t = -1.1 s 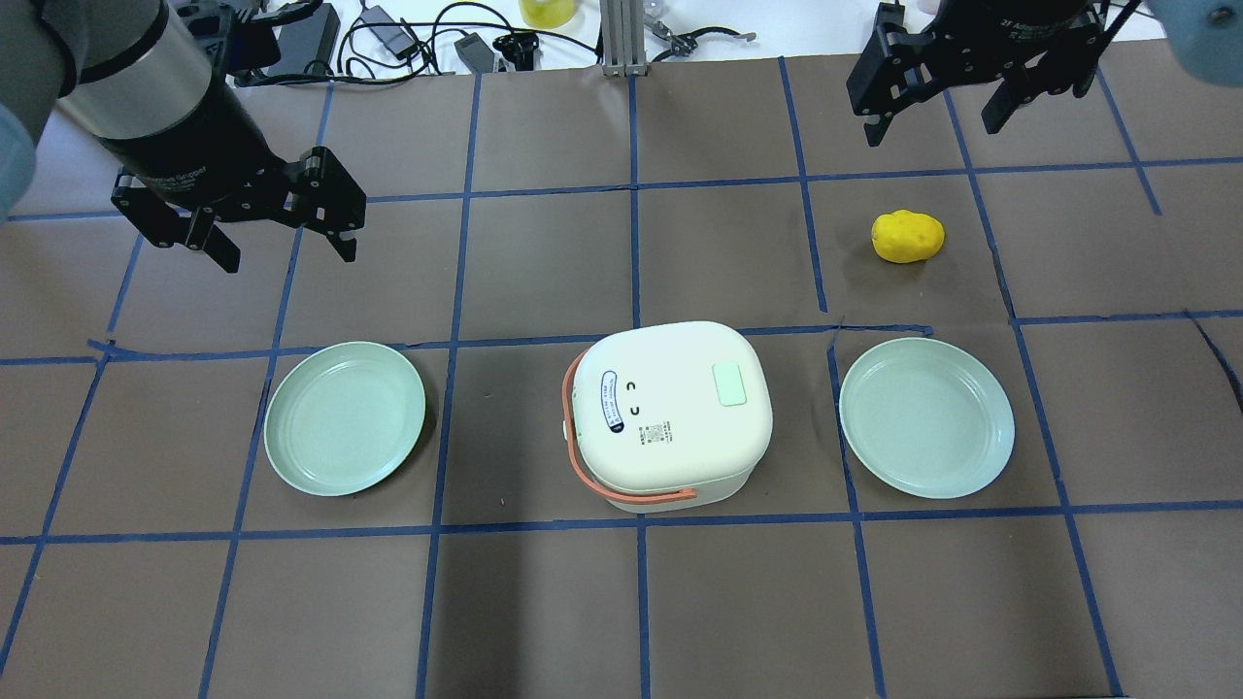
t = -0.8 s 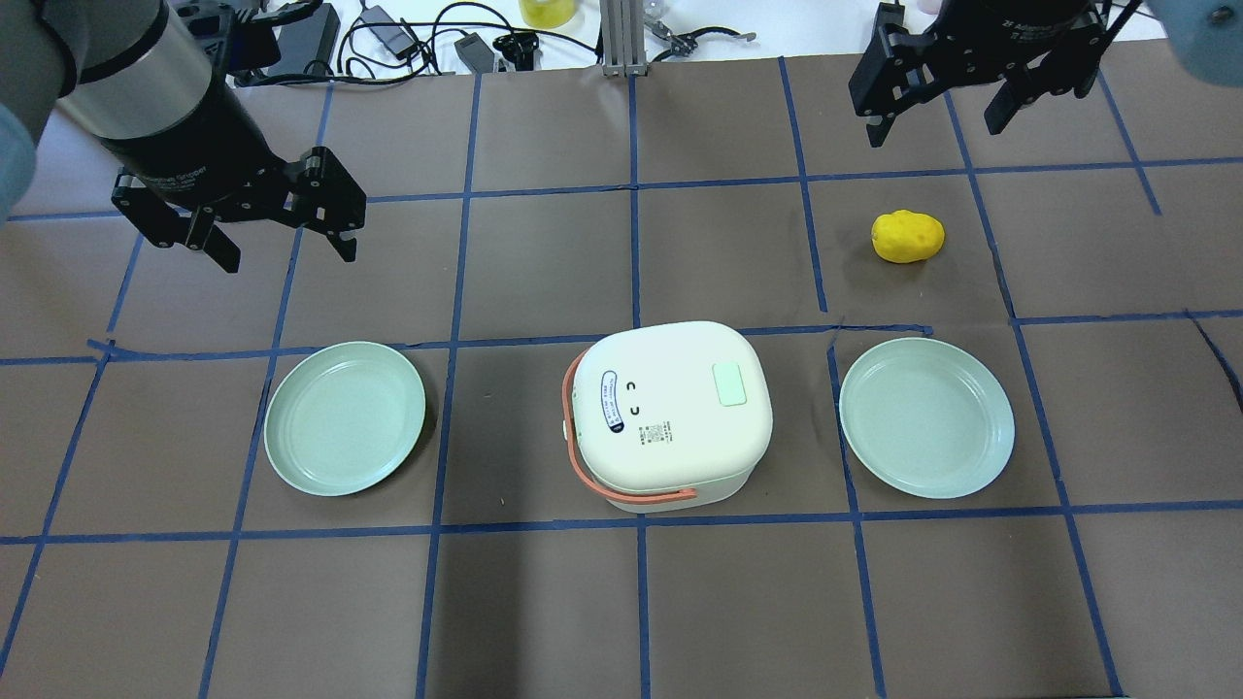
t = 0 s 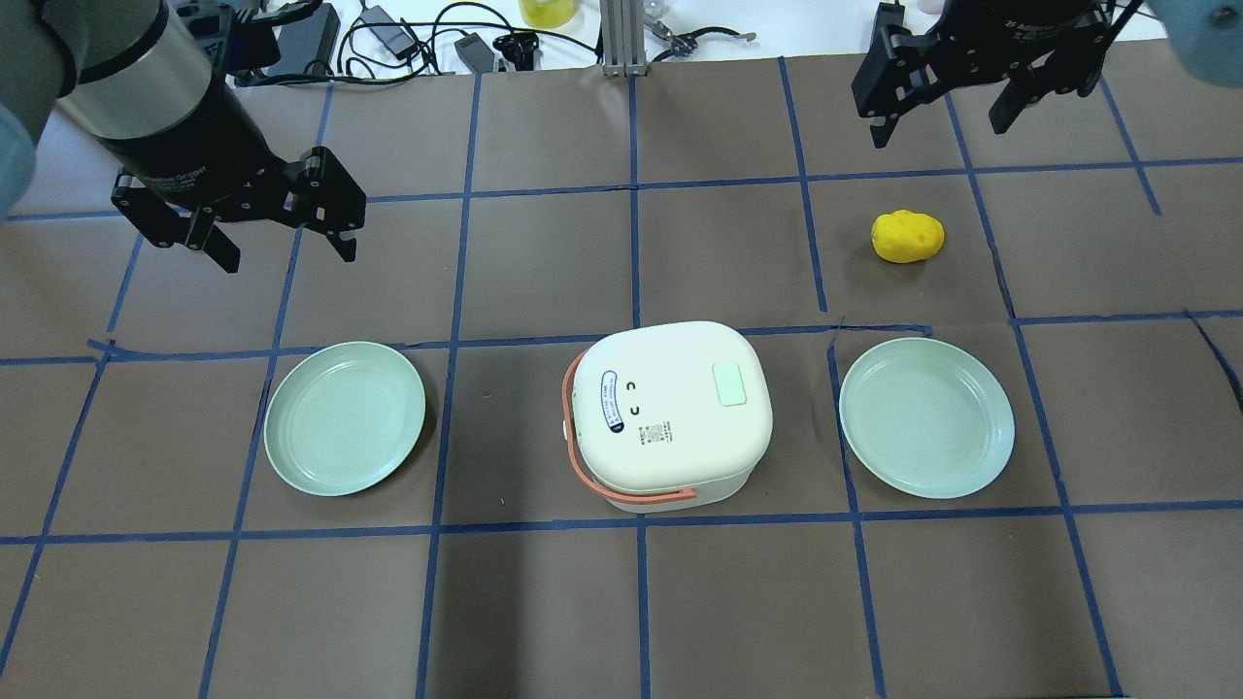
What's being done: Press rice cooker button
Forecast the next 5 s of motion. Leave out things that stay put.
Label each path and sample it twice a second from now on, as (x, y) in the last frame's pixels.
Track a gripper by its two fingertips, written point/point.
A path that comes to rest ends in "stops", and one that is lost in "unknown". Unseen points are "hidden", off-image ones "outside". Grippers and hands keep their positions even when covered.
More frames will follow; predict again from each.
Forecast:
robot's right gripper: (882, 136)/(992, 124) (876, 147)/(981, 135) (833, 235)/(854, 233) (765, 336)/(768, 336) (739, 366)/(744, 366) (727, 377)/(732, 376) (723, 380)/(728, 379) (721, 362)/(747, 358) (758, 304)/(857, 285) (865, 185)/(977, 174) (922, 159)/(1039, 155)

